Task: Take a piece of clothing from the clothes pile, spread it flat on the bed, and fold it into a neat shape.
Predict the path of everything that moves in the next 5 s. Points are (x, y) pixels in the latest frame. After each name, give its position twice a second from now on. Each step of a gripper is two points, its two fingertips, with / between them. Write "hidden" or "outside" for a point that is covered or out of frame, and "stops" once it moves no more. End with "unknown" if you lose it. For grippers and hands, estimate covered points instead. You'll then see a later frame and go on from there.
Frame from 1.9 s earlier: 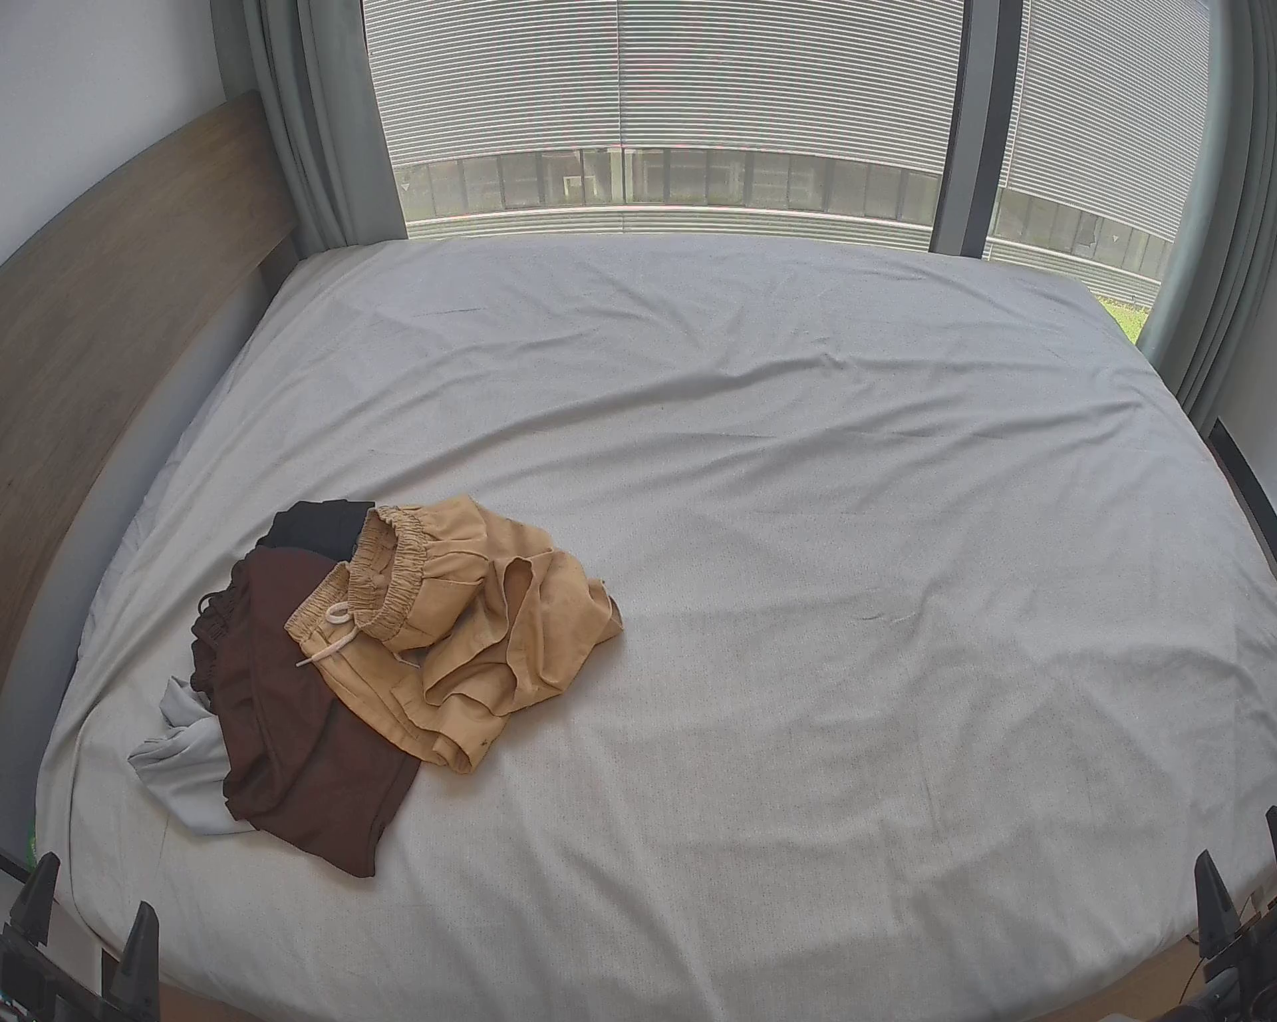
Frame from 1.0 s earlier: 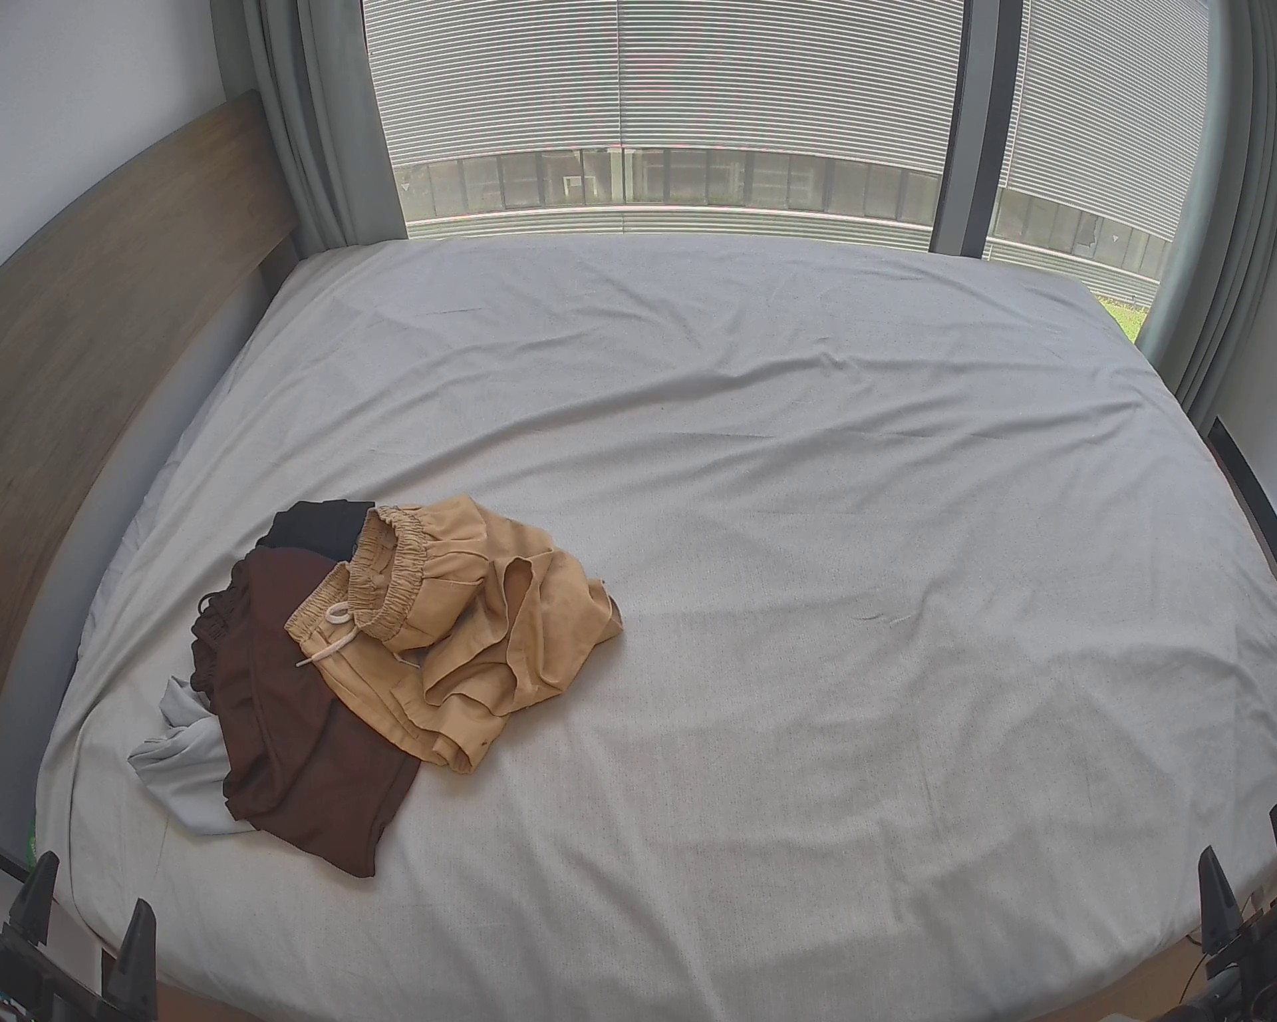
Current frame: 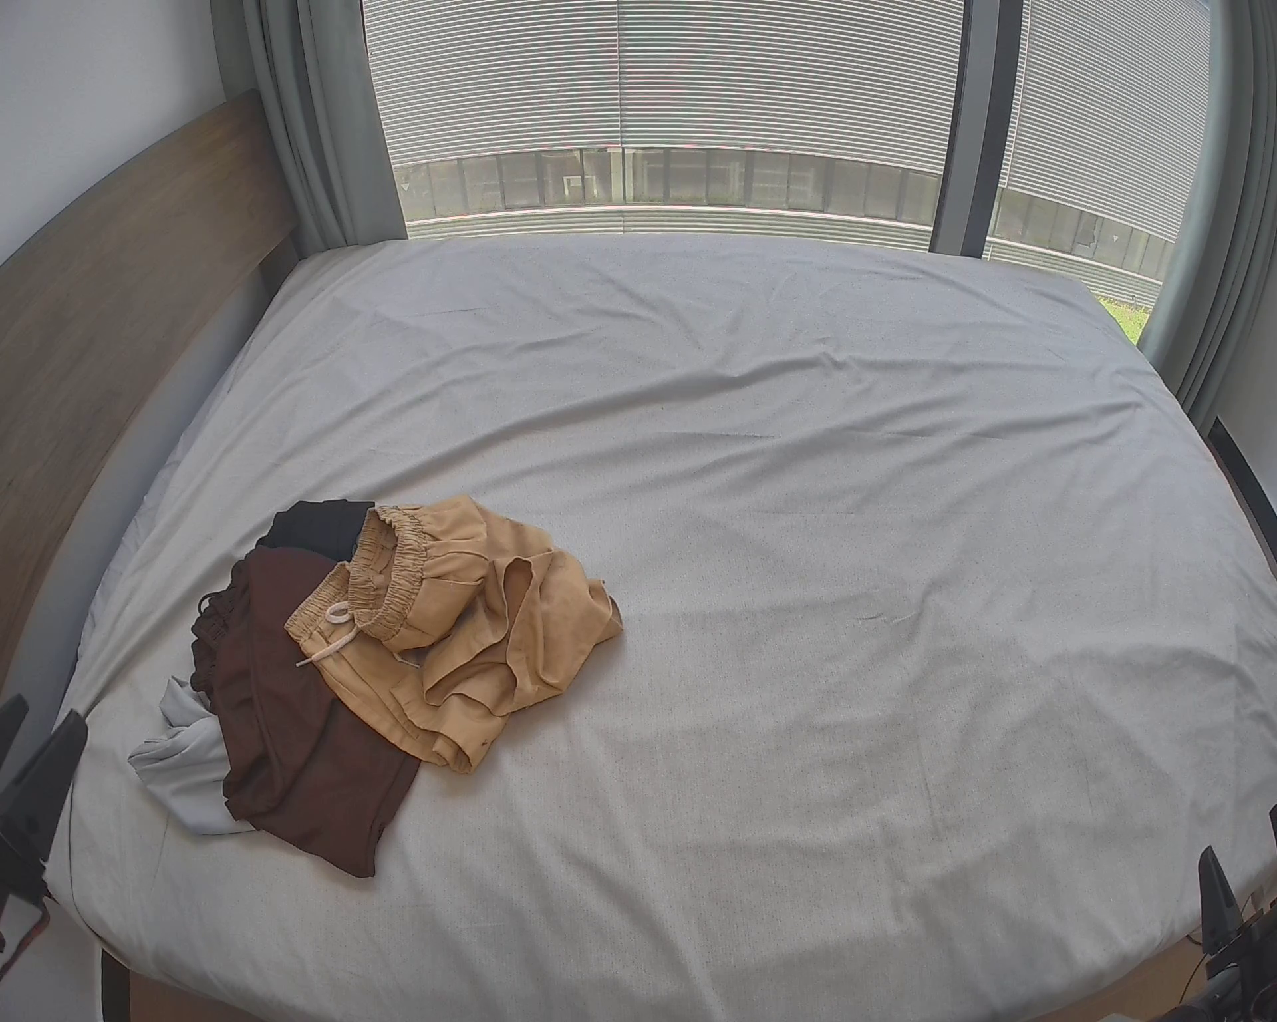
robot's left gripper: (22, 701)/(75, 721) (103, 546)/(175, 530) (226, 510)/(309, 484) (279, 540)/(360, 509) (307, 559)/(386, 529) (338, 565)/(410, 537) (361, 561)/(429, 535) (379, 562)/(444, 538) (397, 566)/(460, 544) (422, 567)/(460, 554) (438, 559)/(441, 557)

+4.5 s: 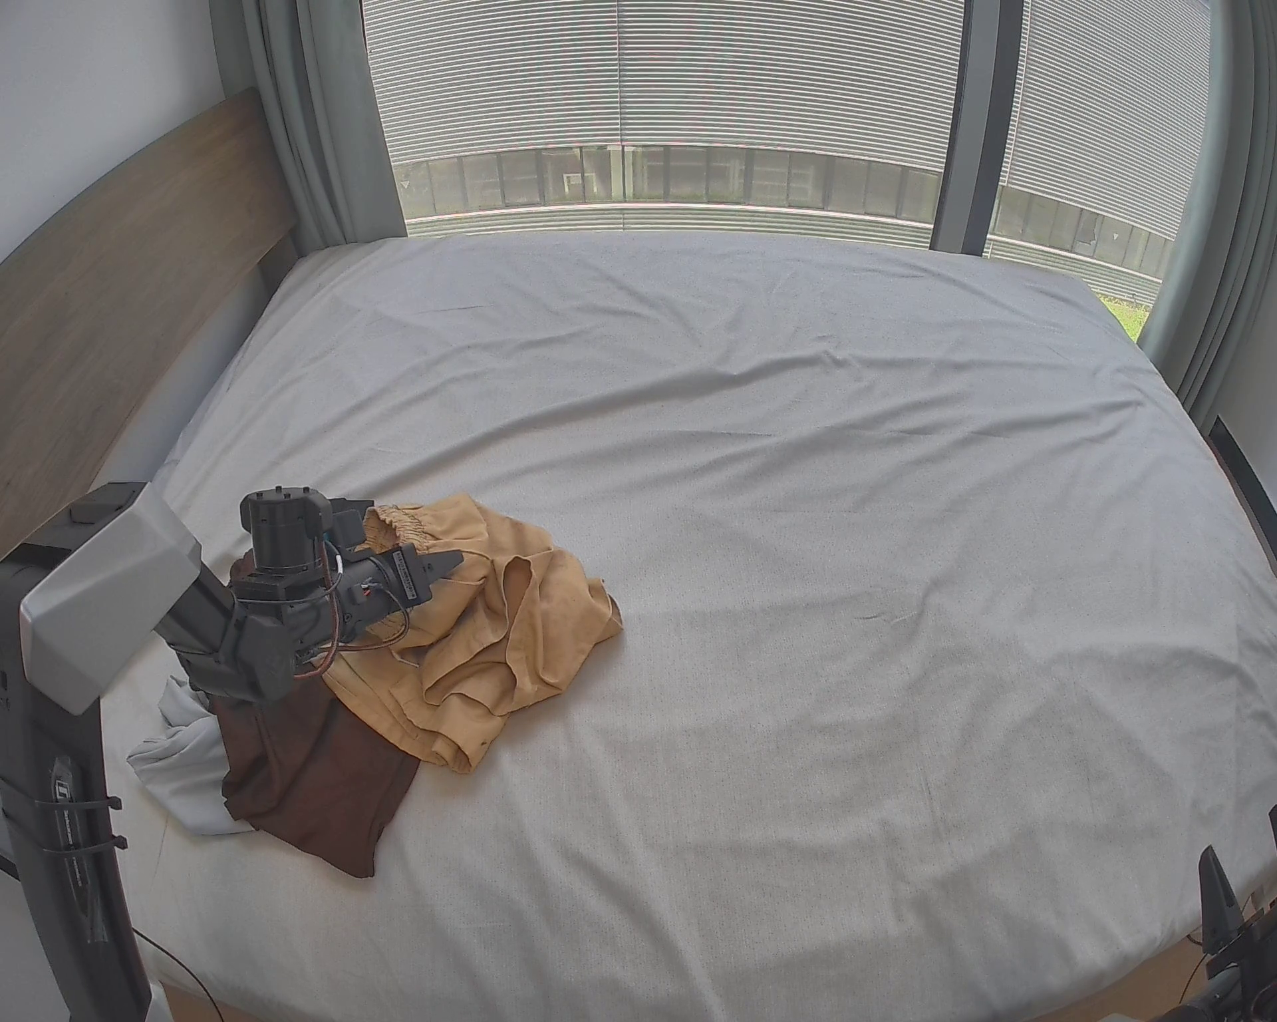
tan drawstring shorts: (457, 625) (459, 625) (462, 625) (464, 620) (483, 616) (515, 615) (550, 612) (590, 603) (640, 610) (678, 626) (719, 637)
robot's left gripper: (422, 567)/(460, 554) (438, 559)/(441, 557) (433, 528)/(435, 525) (424, 499)/(424, 494) (460, 465)/(460, 459) (500, 452)/(500, 445) (555, 433)/(555, 426) (602, 395)/(602, 387) (685, 384)/(685, 375) (741, 376)/(742, 367) (816, 397)/(817, 387)

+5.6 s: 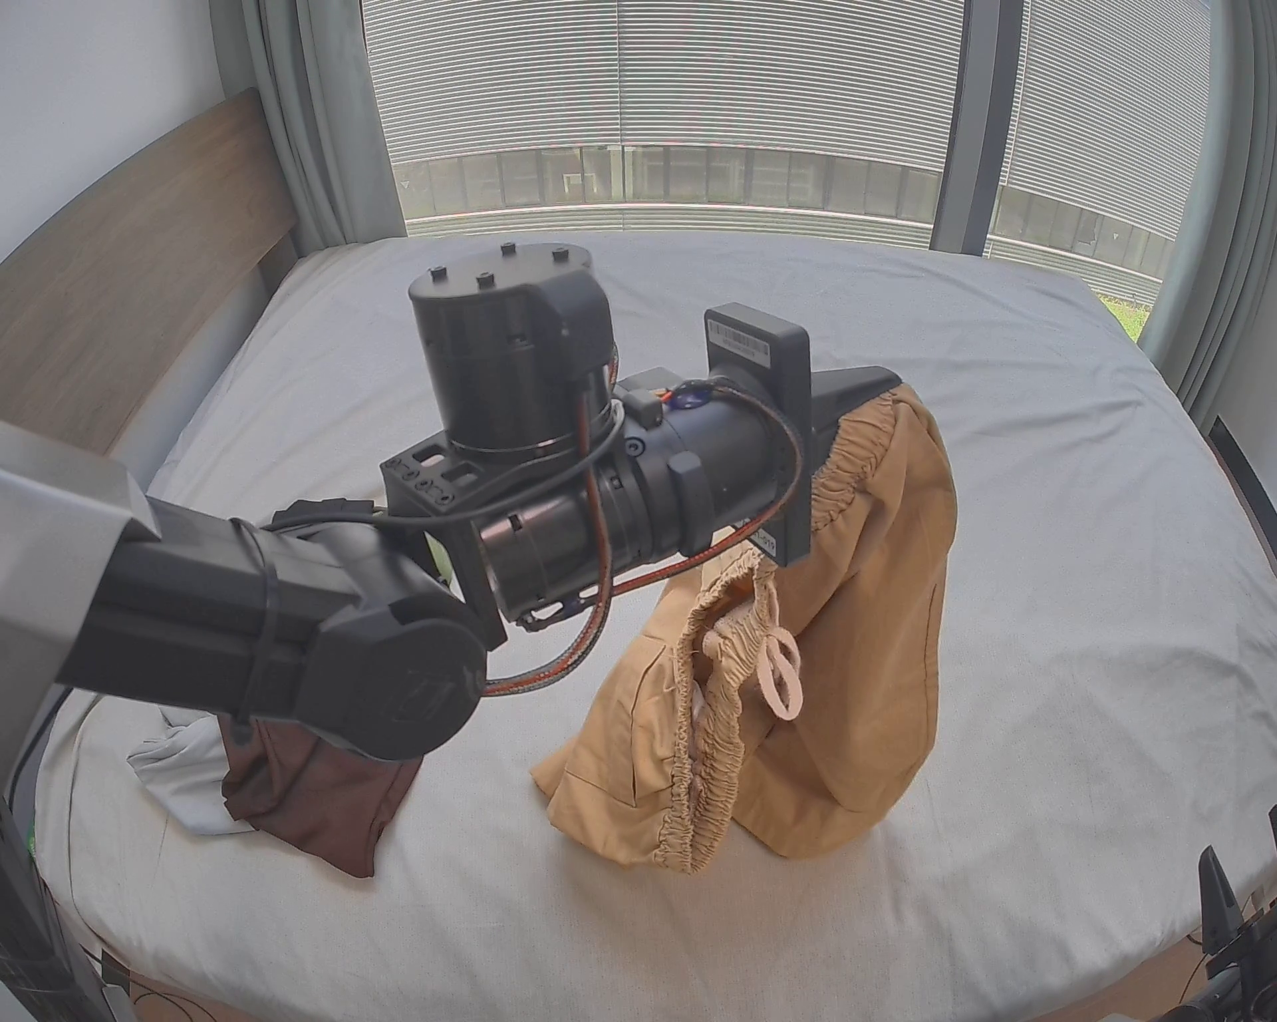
tan drawstring shorts: (776, 647) (778, 641) (718, 655) (678, 670) (655, 684) (657, 701) (660, 719) stops
robot's left gripper: (890, 385)/(891, 375) (796, 350)/(795, 340) (669, 391)/(669, 384) (566, 445)/(567, 439) (449, 501)/(450, 496) (455, 581)/(457, 577) (467, 606)/(469, 602) (466, 617)/(469, 614) (468, 607)/(470, 604) (476, 584)/(478, 581) (473, 607)/(476, 604)
robot's right gripper: (1213, 843)/(1276, 805) (1213, 843)/(1276, 805) (1213, 843)/(1276, 805) (1213, 843)/(1276, 805) (1213, 843)/(1276, 805) (1213, 843)/(1276, 805) (1216, 840)/outside outside (1230, 602)/(1248, 577) (1009, 605)/(1062, 599) (934, 695)/(995, 699)

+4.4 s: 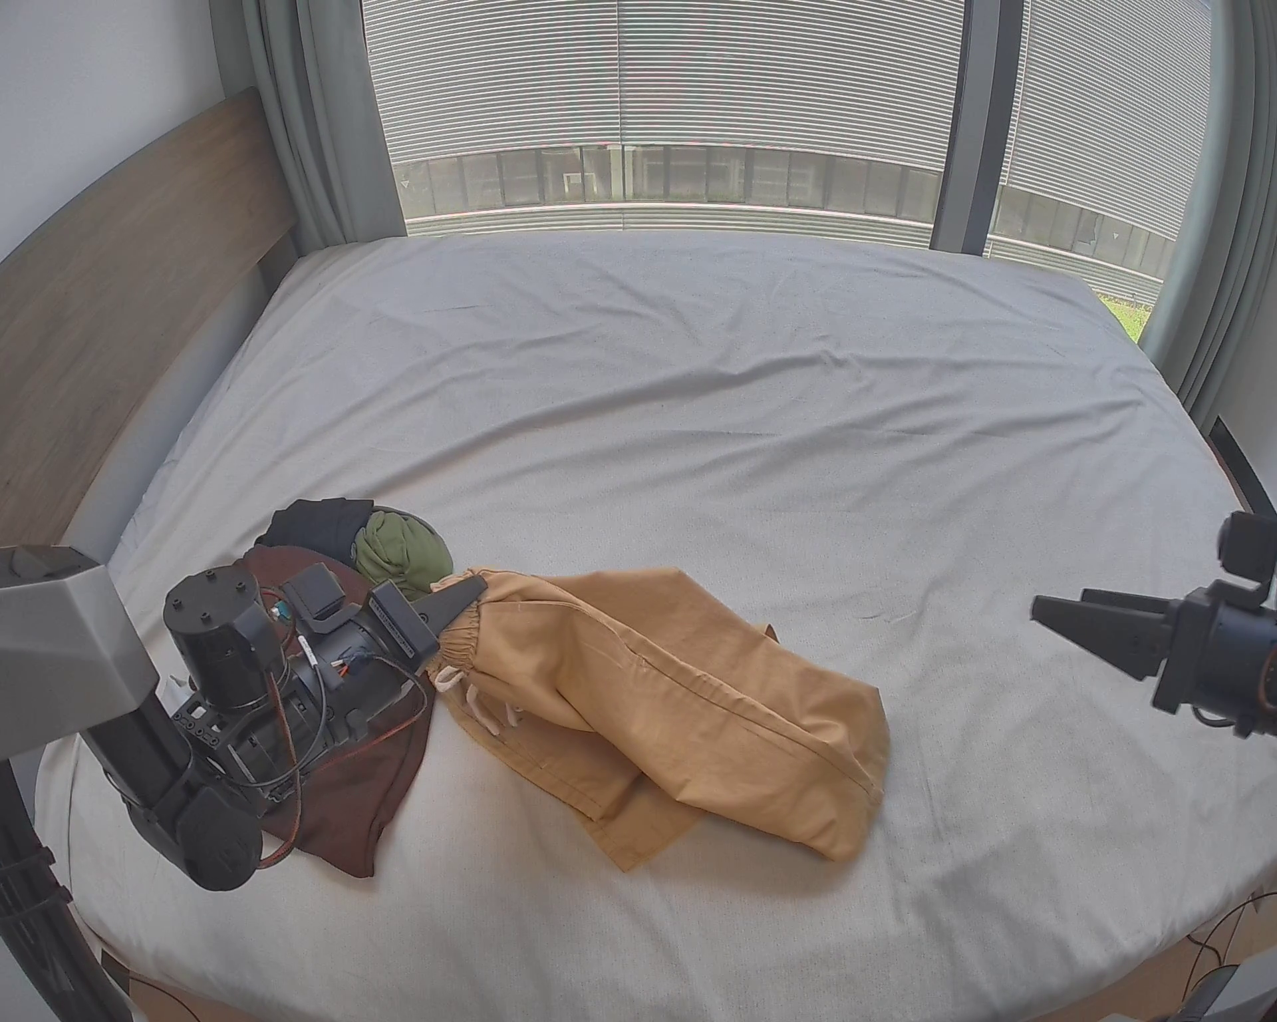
robot's left gripper: (477, 585)/(480, 582) (474, 605)/(476, 602) (473, 610)/(476, 607) (471, 611)/(474, 608) (471, 611)/(473, 608) (459, 601)/(461, 598) stops
robot's right gripper: (1043, 596)/(1090, 588) (941, 681)/(1002, 684) (907, 725)/(967, 729) (879, 760)/(936, 768) (861, 762)/(915, 775) (835, 782)/(886, 803) (820, 775)/(867, 799) (835, 730)/(875, 757) (822, 754)/(862, 776) (794, 768)/(836, 784) (825, 764)/(827, 765)

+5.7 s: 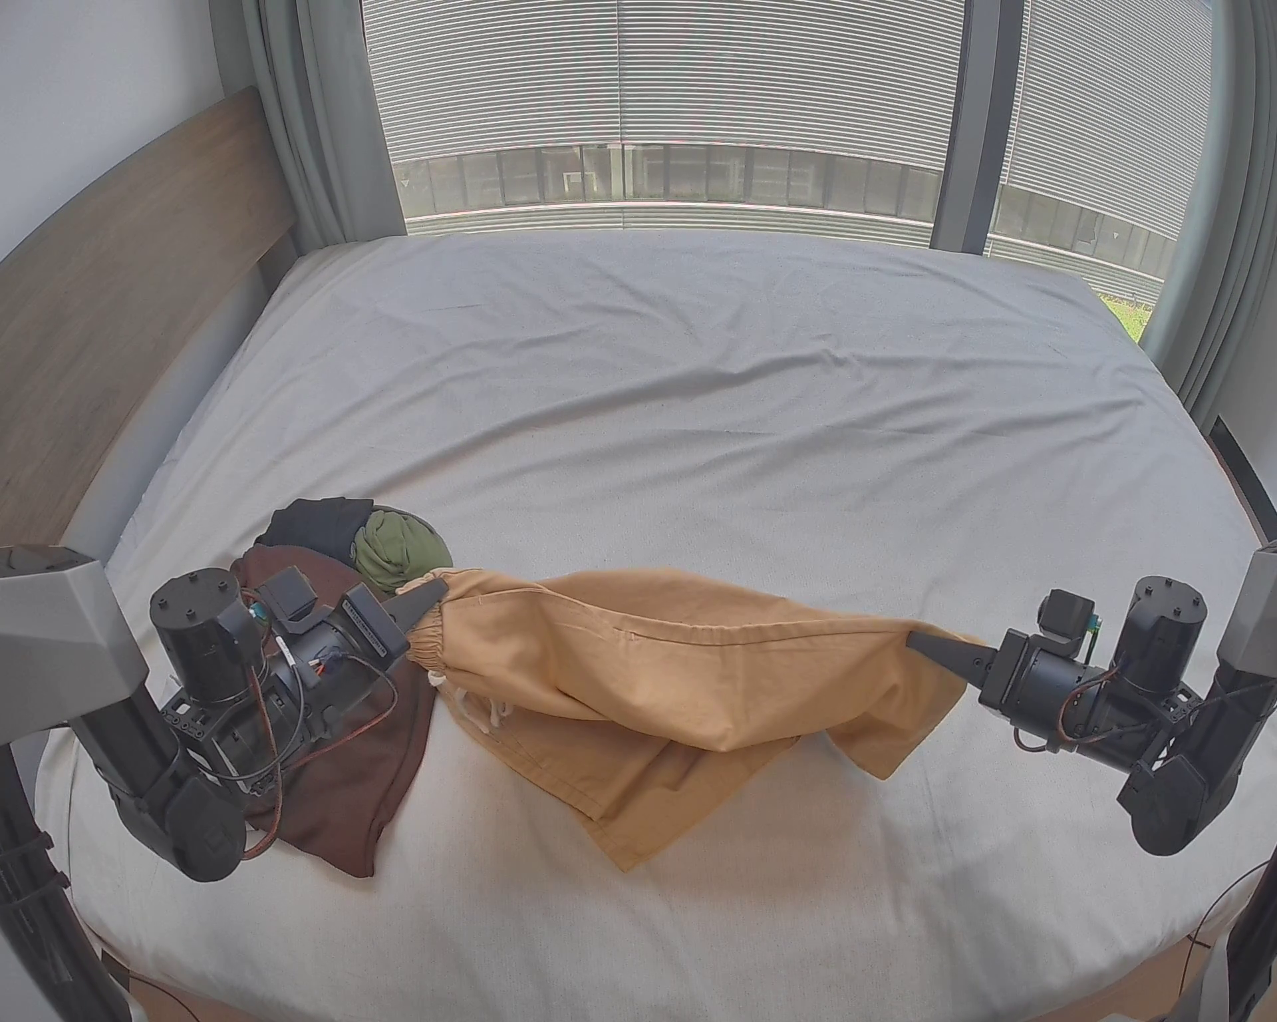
tan drawstring shorts: (668, 693) (685, 675) (695, 662) (698, 658) (696, 656) (688, 648) (677, 637) (660, 630) (657, 625) stops
robot's left gripper: (438, 587)/(441, 584) (431, 589)/(434, 586) (425, 580)/(427, 576) (427, 573)/(429, 570) (419, 570)/(421, 567) (401, 554)/(404, 551) (389, 535)/(391, 532) (397, 519)/(399, 515) (409, 500)/(412, 496) (421, 482)/(423, 479) (439, 470)/(442, 466)
robot's right gripper: (912, 635)/(913, 636) (958, 568)/(959, 570) (982, 534)/(983, 536) (982, 536)/(983, 537) (989, 529)/(990, 531) (980, 532)/(981, 534) (966, 501)/(967, 503) (923, 485)/(924, 486) (902, 470)/(903, 471) (893, 454)/(894, 456) (888, 450)/(889, 451)

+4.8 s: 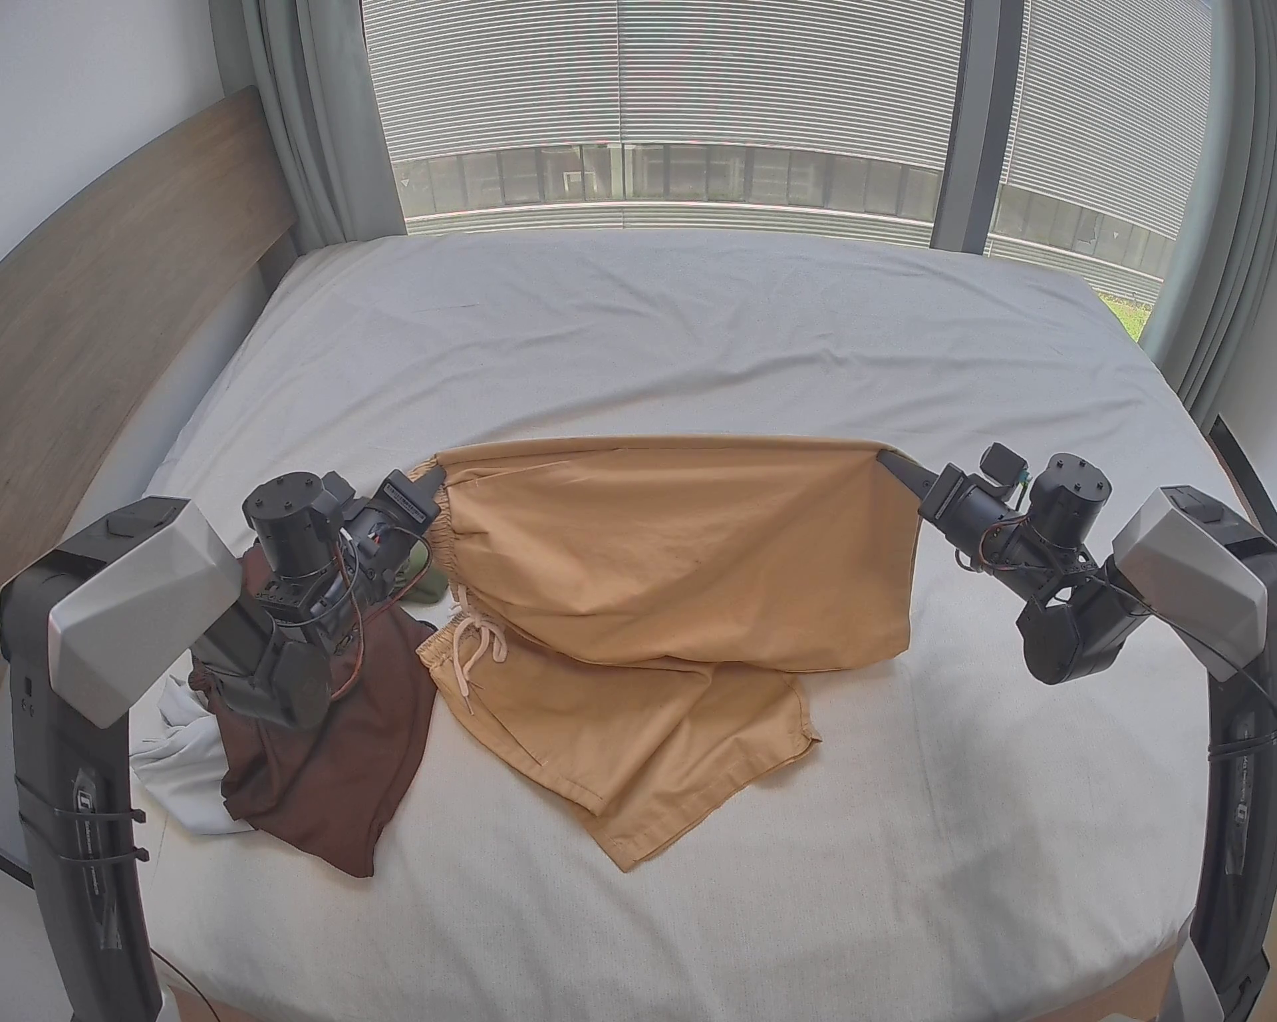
tan drawstring shorts: (657, 617) (655, 614) (651, 626) (646, 647) stops
robot's left gripper: (431, 474)/(434, 471) (445, 463)/(448, 460) (442, 466)/(460, 443) (428, 501)/(472, 444) (408, 599)/(463, 549) (398, 608)/(455, 563) (399, 608)/(455, 563) (398, 610)/(454, 566) stops
robot's right gripper: (888, 452)/(889, 453) (888, 449)/(889, 450) (874, 431)/(898, 450) (871, 490)/(903, 515) (838, 608)/(876, 631) (789, 725)/(834, 744) (757, 741)/(807, 758) (752, 733)/(802, 749) (751, 733)/(801, 749) (747, 726)/(795, 744) (767, 732)/(780, 737)

